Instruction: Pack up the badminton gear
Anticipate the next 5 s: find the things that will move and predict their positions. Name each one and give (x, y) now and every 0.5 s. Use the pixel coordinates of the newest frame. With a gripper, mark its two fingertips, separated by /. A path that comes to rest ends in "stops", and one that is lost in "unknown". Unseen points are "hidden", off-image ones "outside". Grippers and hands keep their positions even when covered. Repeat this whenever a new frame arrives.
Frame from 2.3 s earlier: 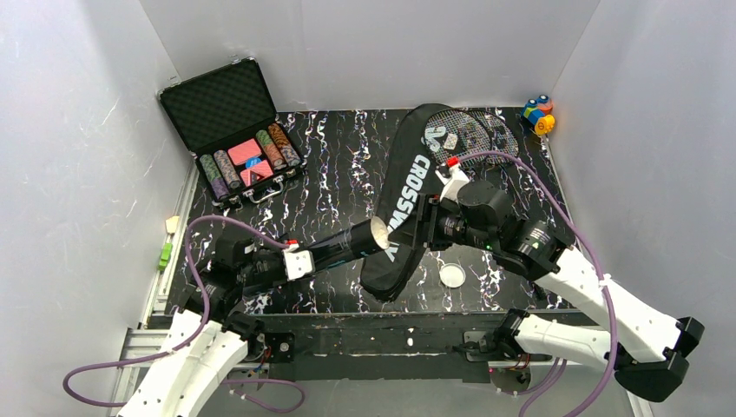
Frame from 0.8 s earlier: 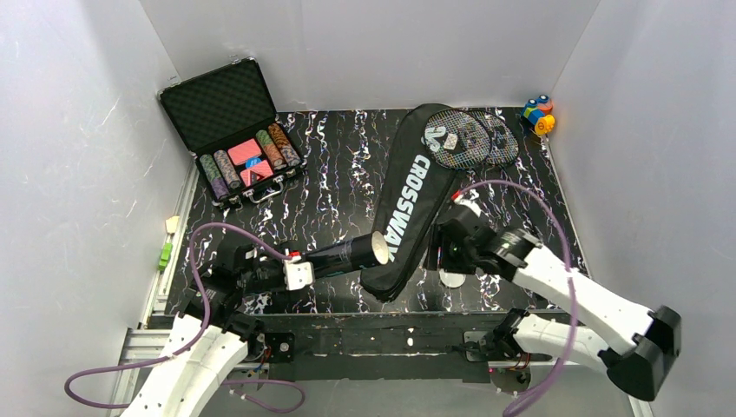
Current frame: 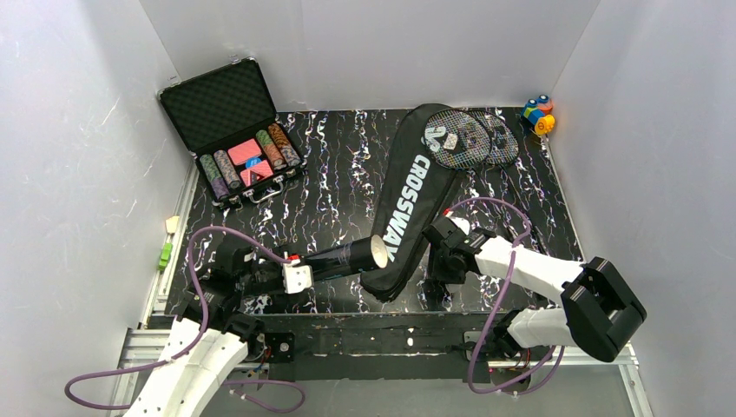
round white tube lid: hidden (454, 281) (454, 281) (453, 280) (452, 279) (448, 275) (418, 245) (403, 249) (387, 253) (381, 254) (381, 253)
right gripper: (432, 291)/(446, 291) (438, 290)/(448, 289) (442, 289)/(450, 288) (442, 288)/(450, 287) (440, 287)/(448, 286) (436, 281)/(444, 280) (409, 245)/(410, 240) (396, 251)/(397, 246) (383, 257)/(383, 251) (377, 259)/(377, 253) (377, 259)/(377, 253)

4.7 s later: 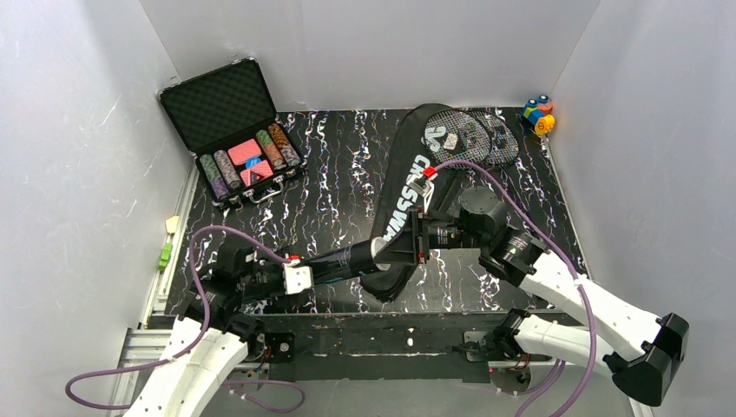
black shuttlecock tube: (308, 271) (308, 271) (308, 270) (308, 270) (305, 271) (304, 273) (304, 275) (303, 275) (303, 275) (303, 270) (307, 229)
round white tube lid: (381, 253) (381, 252) (381, 252) (381, 252) (375, 254) (375, 258) (375, 265) (375, 265) (373, 262) (373, 252) (366, 181)
left gripper: (328, 281)/(322, 255) (328, 281)/(322, 255) (328, 280)/(322, 254) (328, 280)/(322, 253) (328, 280)/(322, 253) (327, 283)/(322, 256) (327, 287)/(323, 259) (327, 287)/(323, 259) (327, 285)/(323, 258) (328, 278)/(322, 252) (325, 232)/(306, 214)
right gripper: (376, 259)/(376, 253) (378, 259)/(378, 253) (386, 254)/(386, 249) (383, 248)/(384, 244) (374, 252)/(375, 247) (373, 256)/(375, 251) (373, 261)/(374, 256) (372, 257)/(373, 252) (369, 258)/(371, 252) (376, 256)/(377, 249) (448, 224)/(435, 207)

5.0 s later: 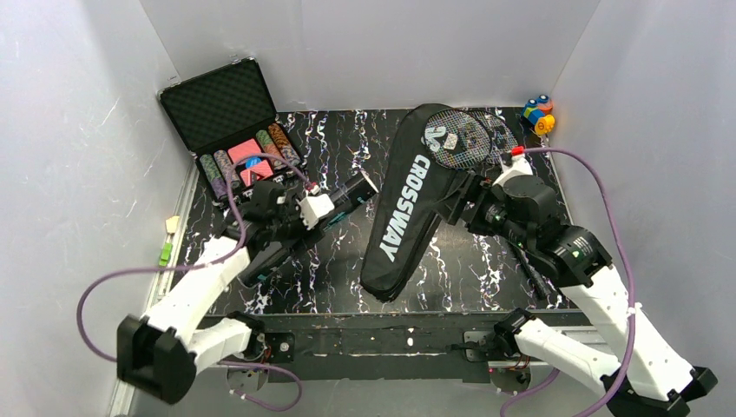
black shuttlecock tube: (308, 229) (292, 233) (290, 226) stops
round white tube lid: (368, 181) (337, 180) (327, 169) (327, 169) hidden (327, 169) stops
black Crossway racket bag: (411, 198) (411, 198) (411, 198) (411, 198) (411, 198) (411, 198) (411, 198) (405, 201) (397, 205) (389, 210) (387, 213)
left gripper: (325, 233)/(307, 214) (311, 229)/(293, 214) (307, 221)/(289, 209) (316, 215)/(311, 196) (341, 218)/(355, 190) (387, 221)/(398, 207) (412, 222)/(420, 211) (414, 222)/(421, 213) (410, 221)/(415, 213) (405, 220)/(410, 214) (402, 222)/(406, 216)
right gripper: (447, 223)/(435, 206) (453, 239)/(438, 226) (457, 232)/(442, 222) (459, 227)/(444, 218) (458, 228)/(442, 221) (474, 231)/(459, 225) (483, 226)/(467, 220) (471, 222)/(459, 215) (454, 217)/(446, 210) (437, 212)/(433, 204) (424, 203)/(421, 194)

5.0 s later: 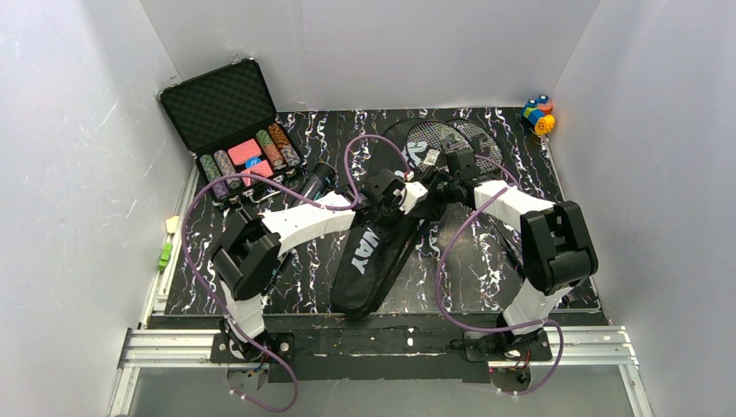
black Crossway racket bag: (386, 213) (385, 214) (382, 216) (380, 223) (375, 230) (371, 228) (369, 227) (367, 227) (365, 225) (367, 221) (368, 217)
black badminton racket: (470, 197) (469, 198) (468, 198) (467, 198) (467, 199) (467, 200) (467, 200) (469, 200) (469, 207) (460, 231) (450, 255)
left gripper: (401, 222)/(406, 217) (393, 220)/(398, 215) (388, 217)/(393, 211) (389, 218)/(394, 213) (397, 215)/(402, 209) (389, 211)/(393, 205) (384, 208)/(389, 202) (383, 208)/(387, 202) (380, 206)/(385, 200) (377, 199)/(383, 194) (375, 192)/(381, 188)
right gripper: (423, 203)/(420, 194) (423, 204)/(420, 195) (422, 204)/(419, 196) (422, 204)/(418, 195) (422, 201)/(418, 193) (454, 195)/(444, 190) (472, 194)/(460, 190) (474, 198)/(464, 195) (472, 211)/(465, 210) (463, 238)/(457, 238) (454, 265)/(449, 265)

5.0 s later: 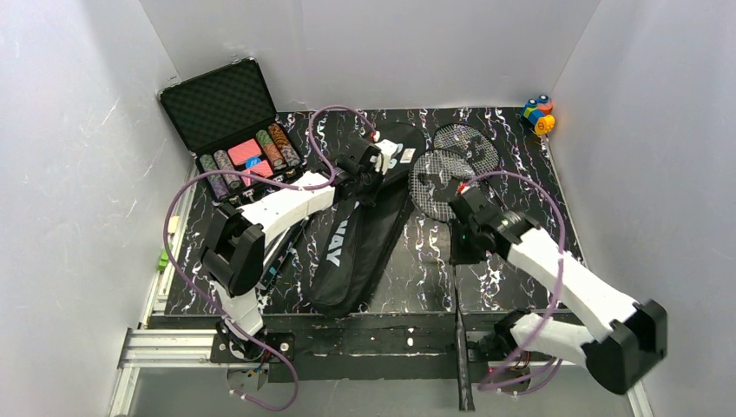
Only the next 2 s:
black badminton racket: (451, 253) (433, 273) (418, 283) (406, 271) (397, 238)
right gripper: (455, 264)/(450, 264) (439, 287)/(433, 287) (424, 294)/(418, 295) (409, 271)/(403, 272) (400, 245)/(394, 245)

